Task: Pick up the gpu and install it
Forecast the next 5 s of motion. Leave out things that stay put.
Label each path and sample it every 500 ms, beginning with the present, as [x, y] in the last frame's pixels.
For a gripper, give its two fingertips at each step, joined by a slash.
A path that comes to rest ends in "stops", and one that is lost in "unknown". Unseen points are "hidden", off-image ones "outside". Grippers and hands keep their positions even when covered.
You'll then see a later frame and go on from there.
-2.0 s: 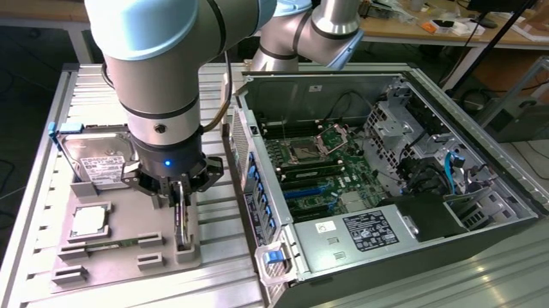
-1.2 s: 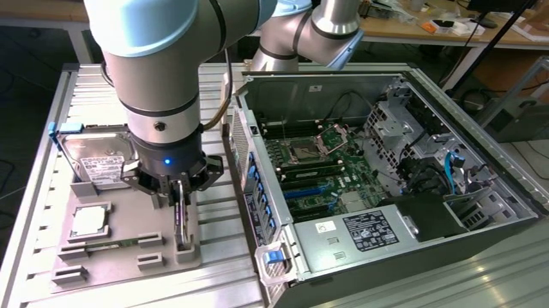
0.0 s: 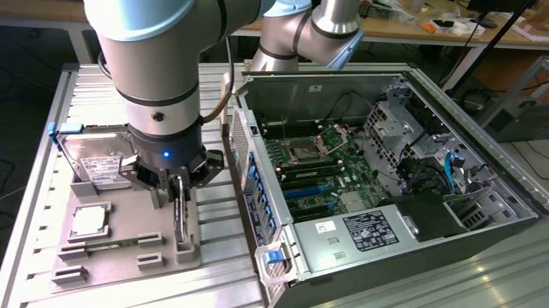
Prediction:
graphics card: [181, 200] [181, 199] [180, 198] [179, 192] [178, 183] [178, 181] [177, 180] [177, 178] [177, 176] stops
gripper: [186, 195]/[175, 196] [186, 194]/[175, 195] [186, 192]/[174, 193] [185, 185]/[173, 186] [184, 177]/[172, 178] [184, 175]/[172, 175] [184, 173]/[171, 174] [184, 171]/[171, 172] [184, 169]/[171, 170] [183, 166]/[170, 167] [183, 164]/[170, 165]

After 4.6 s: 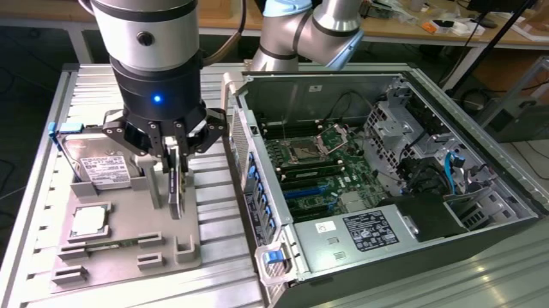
graphics card: [177, 174] [176, 171] [176, 169] [176, 167] [175, 165] [175, 163] [175, 161] [174, 159] stops
gripper: [183, 166]/[170, 167] [183, 164]/[170, 165] [183, 162]/[169, 163] [183, 160]/[169, 160] [182, 157]/[169, 158] [182, 155]/[168, 155] [182, 152]/[168, 153] [181, 150]/[167, 151] stops

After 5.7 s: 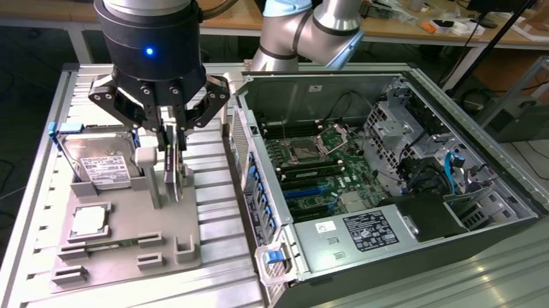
graphics card: [173, 152] [173, 151] [173, 150] [173, 148] [173, 147] [173, 145] [172, 143] [172, 141] [172, 139] stops
gripper: [181, 144]/[166, 145] [181, 143]/[166, 144] [181, 142]/[166, 142] [180, 140]/[166, 141] [180, 139]/[166, 139] [180, 137]/[165, 137] [180, 135]/[165, 136] [180, 133]/[165, 133] [179, 130]/[164, 131] [179, 128]/[164, 129] [179, 126]/[164, 127]

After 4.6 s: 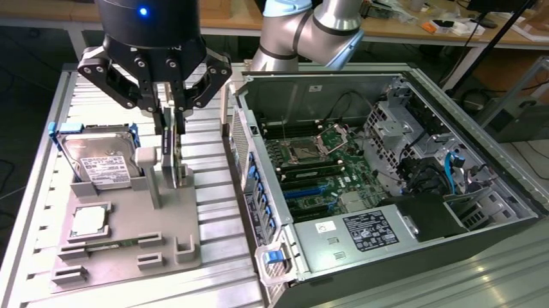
graphics card: [172, 136] [172, 134] [172, 132] [172, 131] [175, 131] [178, 130] [180, 130] [183, 130] [187, 129] [191, 129] [195, 128]
gripper: [179, 128]/[164, 128] [179, 126]/[163, 126] [179, 124]/[163, 124] [179, 123]/[163, 124] [179, 123]/[164, 124] [183, 123]/[167, 124] [187, 123]/[172, 123] [191, 123]/[176, 123] [195, 122]/[180, 123] [199, 122]/[184, 122] [202, 122]/[187, 122]

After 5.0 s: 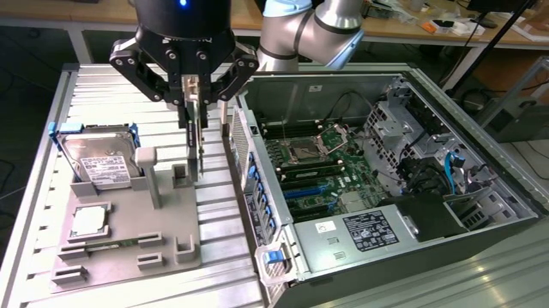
graphics card: [195, 128] [198, 128] [201, 128] [204, 128] [207, 127] [210, 127] [214, 127] [217, 127] [220, 126] [223, 126] [227, 126]
gripper: [202, 122]/[187, 122] [205, 122]/[190, 122] [207, 121]/[192, 122] [210, 121]/[196, 122] [214, 121]/[199, 121] [216, 121]/[202, 121] [219, 121]/[205, 121] [222, 120]/[208, 121] [225, 120]/[211, 121] [228, 120]/[214, 120] [231, 120]/[217, 120]

